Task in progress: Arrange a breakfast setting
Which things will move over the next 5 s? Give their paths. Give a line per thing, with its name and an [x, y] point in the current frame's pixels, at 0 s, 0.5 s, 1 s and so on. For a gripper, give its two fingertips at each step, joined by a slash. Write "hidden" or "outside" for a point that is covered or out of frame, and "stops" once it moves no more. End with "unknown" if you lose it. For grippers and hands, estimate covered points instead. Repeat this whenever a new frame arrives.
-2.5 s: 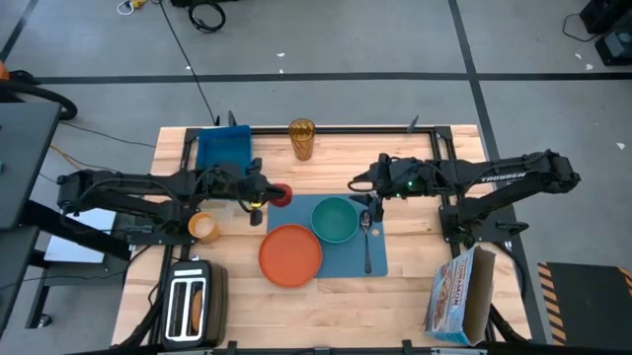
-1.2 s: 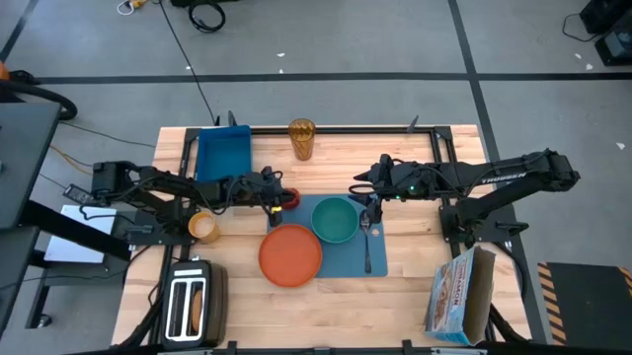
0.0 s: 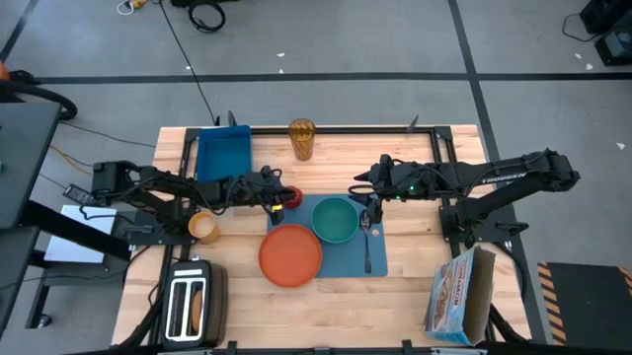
robot's left gripper: [295, 193]/[296, 195] [297, 189]/[298, 195] [299, 200]/[299, 210] [237, 228]/[240, 237] [201, 235]/[213, 247] [202, 231]/[214, 242] [206, 230]/[215, 240] [214, 233]/[216, 236] stops
robot's right gripper: [349, 197]/[354, 179] [349, 198]/[354, 181] [351, 202]/[356, 184] [354, 221]/[356, 201] [359, 242]/[357, 221] [362, 251]/[359, 229] [362, 251]/[359, 230] [362, 251]/[359, 230] [363, 253]/[359, 231] stops

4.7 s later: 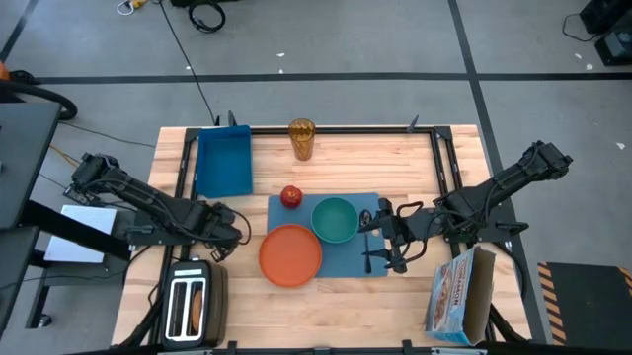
small orange cup: hidden hidden [236, 228] [253, 235] [267, 232] [273, 227] [272, 227] [269, 227] [276, 221] [287, 209] [290, 200]
robot's left gripper: [213, 235]/[214, 237] [216, 236]/[217, 236] [232, 233]/[232, 234] [246, 239]/[246, 240] [260, 238]/[260, 239] [266, 238]/[266, 239] [269, 237]/[269, 241] [264, 228]/[263, 243] [258, 210]/[257, 226] [288, 217]/[286, 233] [290, 210]/[288, 225]
robot's right gripper: [362, 254]/[358, 233] [359, 253]/[354, 232] [321, 239]/[321, 213] [280, 241]/[279, 213] [265, 245]/[262, 219] [268, 245]/[266, 221] [269, 243]/[267, 223] [268, 243]/[266, 222] [278, 232]/[277, 210] [281, 225]/[283, 203] [283, 220]/[287, 199]

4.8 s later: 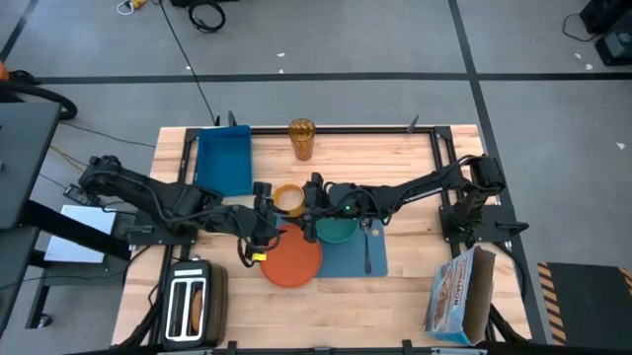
small orange cup: [289, 201] [290, 199] [290, 197] [291, 193] [298, 188] [331, 176] [355, 171] [361, 175] [360, 181] [360, 187] [358, 190]
robot's left gripper: [289, 212]/[287, 228] [291, 204]/[289, 220] [289, 200]/[288, 215] [283, 201]/[282, 216] [269, 201]/[269, 217] [260, 211]/[260, 228] [265, 206]/[266, 223] [274, 204]/[275, 221] [281, 210]/[282, 226] [281, 204]/[284, 220] [282, 202]/[285, 219]
robot's right gripper: [282, 219]/[285, 197] [282, 219]/[287, 198] [281, 211]/[288, 193] [281, 208]/[289, 190] [284, 201]/[293, 181] [326, 185]/[336, 168] [349, 180]/[357, 164] [352, 188]/[353, 171] [352, 196]/[348, 179] [355, 205]/[348, 189] [354, 208]/[346, 191]

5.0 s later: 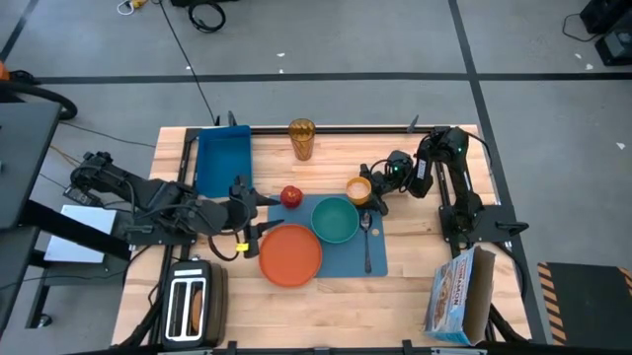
robot's left gripper: [282, 202]/[285, 219] [282, 196]/[286, 212] [283, 196]/[286, 212] [282, 196]/[285, 212] [282, 196]/[285, 212] [284, 189]/[286, 205] [282, 201]/[282, 216] [261, 247]/[259, 263] [201, 306]/[207, 316] [188, 296]/[201, 302] [184, 307]/[197, 312]
robot's right gripper: [354, 208]/[346, 191] [355, 208]/[348, 187] [359, 208]/[355, 187] [359, 211]/[356, 190] [364, 208]/[364, 187] [369, 208]/[372, 189] [382, 213]/[389, 196] [371, 227]/[376, 206] [342, 252]/[339, 225] [326, 240]/[323, 214] [324, 231]/[323, 205]

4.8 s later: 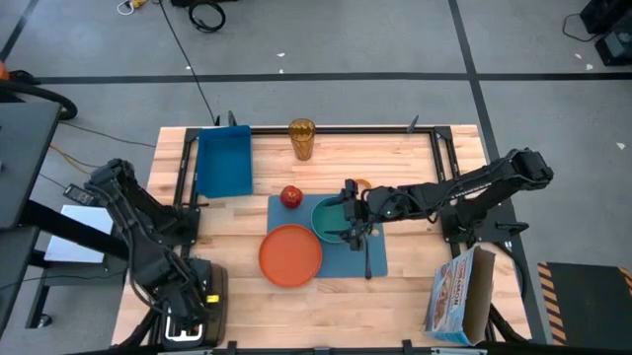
bagel half: hidden hidden hidden [190, 310] [203, 274] [258, 240] [285, 248] [296, 257] [296, 258] [290, 256] [291, 255]
robot's left gripper: [188, 306]/[202, 312] [193, 303]/[202, 307] [194, 302]/[198, 304] [180, 301]/[181, 302] [189, 265]/[190, 266] [240, 222]/[241, 223] [277, 237]/[277, 238] [293, 252]/[293, 253] [287, 240]/[287, 241] [281, 244]/[281, 245] [279, 238]/[281, 245]
robot's right gripper: [324, 232]/[323, 206] [325, 231]/[324, 206] [326, 234]/[324, 209] [327, 235]/[325, 210] [328, 240]/[327, 215] [326, 240]/[325, 215] [336, 261]/[331, 236] [344, 277]/[337, 251] [341, 274]/[335, 248] [337, 272]/[331, 246] [351, 264]/[348, 235]

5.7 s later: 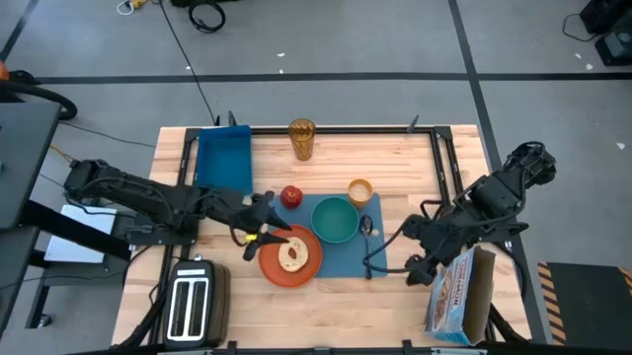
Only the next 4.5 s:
blue cereal box: [460, 296] [460, 296] [458, 297] [444, 299] [423, 303] [401, 307] [378, 293] [358, 278] stops
robot's left gripper: [292, 231]/[289, 241] [300, 249]/[297, 261] [306, 260]/[303, 271] [313, 263]/[309, 274] [312, 265]/[308, 276] [313, 258]/[311, 269] [317, 257]/[312, 277] [325, 264]/[320, 286] [325, 276]/[320, 292] [323, 283]/[323, 283]
robot's right gripper: [408, 285]/[421, 271] [448, 314]/[473, 307] [444, 289]/[469, 284] [455, 288]/[463, 285] [460, 300]/[460, 300] [420, 309]/[420, 309] [389, 302]/[389, 302] [377, 287]/[376, 286] [371, 289]/[371, 289] [376, 294]/[375, 289]

